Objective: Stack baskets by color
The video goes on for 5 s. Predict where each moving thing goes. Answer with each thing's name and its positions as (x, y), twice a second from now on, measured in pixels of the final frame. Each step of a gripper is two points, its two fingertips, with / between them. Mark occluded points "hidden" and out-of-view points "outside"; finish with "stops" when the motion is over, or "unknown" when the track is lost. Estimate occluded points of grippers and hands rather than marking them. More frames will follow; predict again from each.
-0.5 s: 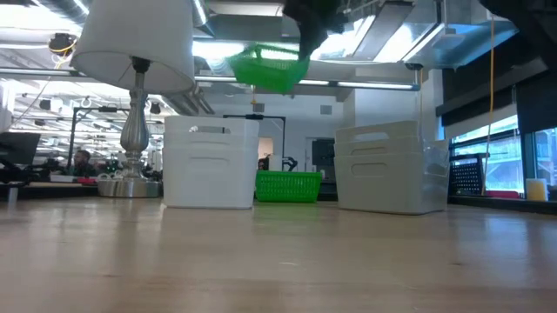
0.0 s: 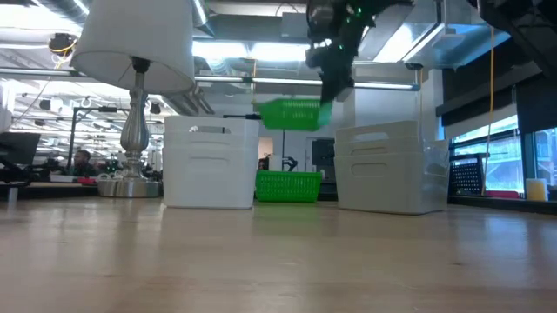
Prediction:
green plastic basket: (293, 115) (295, 131) (297, 148) (297, 167) (296, 183) stops
robot's right gripper: (320, 105)/(321, 105) (315, 135)/(315, 135) (321, 146)/(321, 146) (318, 145)/(319, 145) (313, 137)/(316, 138) (310, 117)/(310, 117) (323, 14)/(323, 14) outside outside outside outside

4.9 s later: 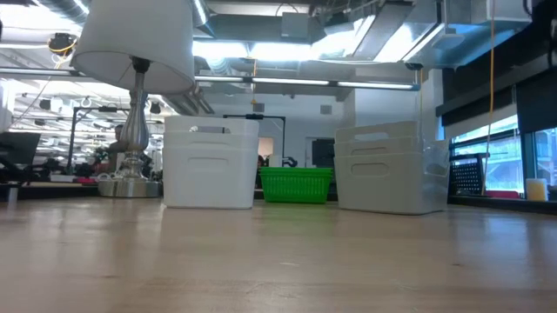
robot's left gripper: outside outside outside outside outside (77, 19)/(77, 19) (92, 43)/(92, 43) (112, 54)/(112, 54) stops

